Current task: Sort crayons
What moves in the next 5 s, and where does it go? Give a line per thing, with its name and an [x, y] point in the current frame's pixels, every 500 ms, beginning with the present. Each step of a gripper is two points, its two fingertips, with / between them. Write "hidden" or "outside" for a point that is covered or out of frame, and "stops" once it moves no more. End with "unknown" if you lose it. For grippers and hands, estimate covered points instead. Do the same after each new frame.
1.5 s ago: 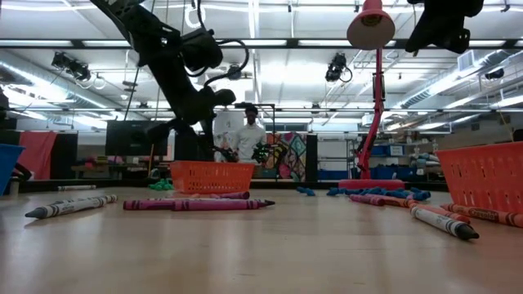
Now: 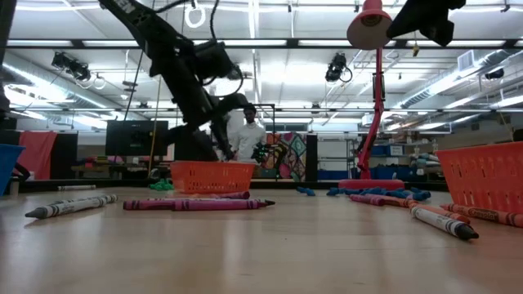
robot's left gripper: [218, 161]/[229, 156] [240, 151]/[253, 146] [223, 163]/[237, 160] [227, 181]/[242, 179] [224, 192]/[237, 190] [230, 191]/[232, 191] [239, 177]/[242, 176] [226, 177]/[226, 177] [213, 166]/[212, 169] [187, 129]/[189, 130] [108, 158]/[114, 161]

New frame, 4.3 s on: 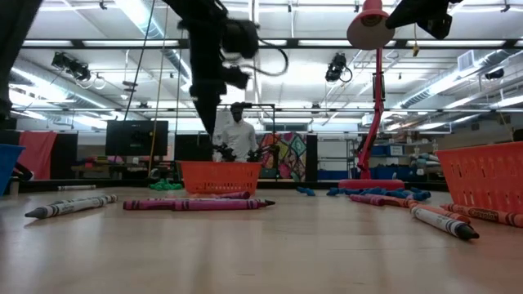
robot's left gripper: [210, 131]/[211, 133] [132, 147]/[138, 149] [99, 160]/[107, 164] [94, 174]/[102, 179] [122, 172]/[127, 175] [101, 176]/[104, 180] [89, 177]/[94, 180] [88, 180]/[92, 183] [141, 169]/[145, 171] [79, 174]/[83, 178] [72, 184]/[75, 188]
robot's right gripper: [387, 26]/[387, 26] [387, 26]/[387, 26] [386, 27]/[386, 27] [380, 35]/[380, 36] [375, 39]/[375, 40] [375, 36]/[375, 36] [375, 36]/[375, 37] [374, 36]/[374, 36] [374, 31]/[374, 32] [372, 25]/[372, 25] [373, 24]/[373, 24]

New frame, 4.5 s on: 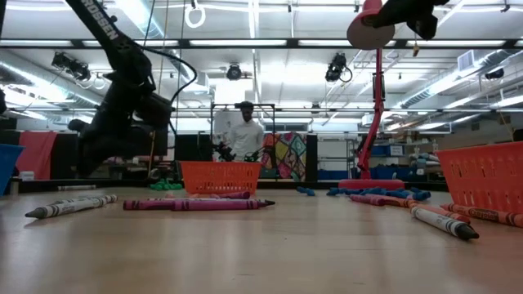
robot's left gripper: [79, 174]/[83, 178] [72, 184]/[75, 188] [88, 181]/[92, 185] [95, 184]/[104, 189] [97, 182]/[108, 188] [98, 181]/[108, 185] [119, 183]/[130, 185] [145, 159]/[154, 162] [135, 151]/[142, 155] [108, 148]/[122, 149] [99, 184]/[116, 186]
robot's right gripper: [372, 25]/[372, 25] [373, 24]/[373, 24] [373, 24]/[373, 25] [374, 22]/[374, 23] [372, 14]/[372, 14] [374, 8]/[374, 8] [371, 11]/[371, 12] [373, 9]/[373, 10] [377, 8]/[377, 9] [382, 2]/[382, 3] outside

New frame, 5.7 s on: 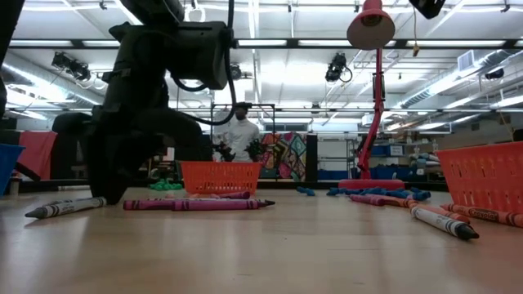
gray crayon: [84, 201] [108, 198] [146, 146] [126, 93] [33, 60] hidden hidden hidden hidden hidden hidden
robot's left gripper: [98, 206]/[108, 208] [120, 201]/[122, 201] [179, 159]/[180, 159] [156, 86]/[152, 85] outside outside outside outside [55, 18]/[17, 1] [111, 73]/[123, 57] [95, 136]/[107, 132]
robot's right gripper: outside outside outside outside outside [385, 1]/[385, 1] [379, 8]/[379, 9] [379, 9]/[379, 9] [380, 8]/[380, 9] [383, 5]/[382, 5] outside

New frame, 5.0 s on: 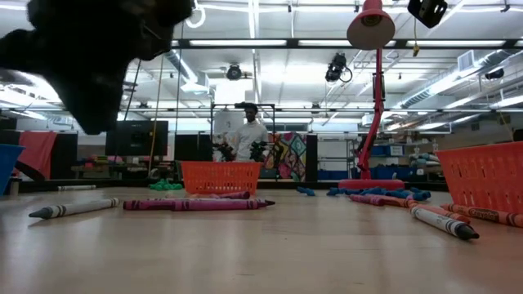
gray crayon: [75, 208] [75, 208] [75, 208] [73, 209] [85, 172] hidden hidden hidden hidden hidden hidden
robot's left gripper: [96, 136]/[107, 133] [97, 175]/[108, 177] [79, 209]/[101, 214] [89, 218]/[90, 218] [99, 182]/[100, 181] [88, 104]/[86, 102] outside outside outside [31, 113]/[7, 115] [112, 122]/[112, 124]
robot's right gripper: outside outside outside outside outside outside [377, 0]/[377, 1] [369, 10]/[369, 10] [355, 18]/[355, 18] [356, 10]/[356, 11] [344, 11]/[344, 11]

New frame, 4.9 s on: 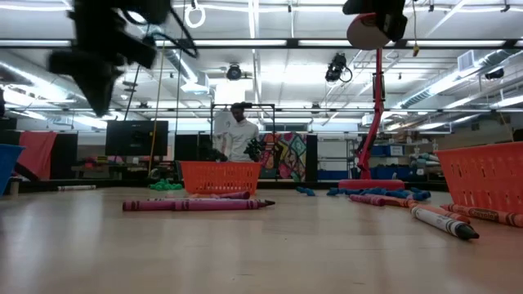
robot's left gripper: [105, 115]/[102, 117] [107, 156]/[107, 156] [99, 169]/[99, 169] [90, 175]/[90, 175] [82, 179]/[82, 179] [84, 189]/[85, 189] [82, 182]/[82, 182] [89, 187]/[89, 187] [99, 171]/[99, 171] [85, 184]/[85, 184] [93, 186]/[93, 186]
robot's right gripper: [345, 9]/[345, 10] [332, 41]/[332, 41] [313, 47]/[314, 47] [308, 48]/[308, 49] [306, 43]/[306, 44] [306, 43]/[306, 44] [306, 43]/[306, 43] [306, 43]/[306, 43] [303, 37]/[303, 38] stops

